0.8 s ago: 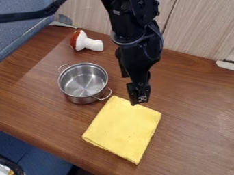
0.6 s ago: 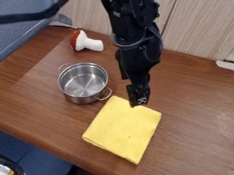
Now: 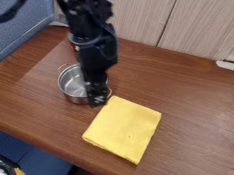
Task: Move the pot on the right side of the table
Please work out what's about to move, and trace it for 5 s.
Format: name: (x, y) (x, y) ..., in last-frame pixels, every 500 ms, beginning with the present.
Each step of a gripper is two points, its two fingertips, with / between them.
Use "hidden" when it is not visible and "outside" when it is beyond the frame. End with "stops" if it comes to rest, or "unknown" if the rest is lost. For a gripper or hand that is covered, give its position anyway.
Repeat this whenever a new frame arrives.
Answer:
silver metal pot: (84, 83) (84, 83) (84, 83) (85, 81) (84, 82) (83, 76) (123, 53) (170, 45) (178, 58) (176, 62) (176, 63)
black robot gripper: (96, 105)/(90, 80) (81, 106)/(83, 82) (74, 108)/(81, 86) (78, 101)/(80, 94) (77, 99)/(78, 96) (76, 93)/(78, 89) (115, 69)/(116, 66) (162, 62)/(164, 58) (172, 74)/(174, 71) (170, 78)/(171, 73) (166, 79)/(166, 68)

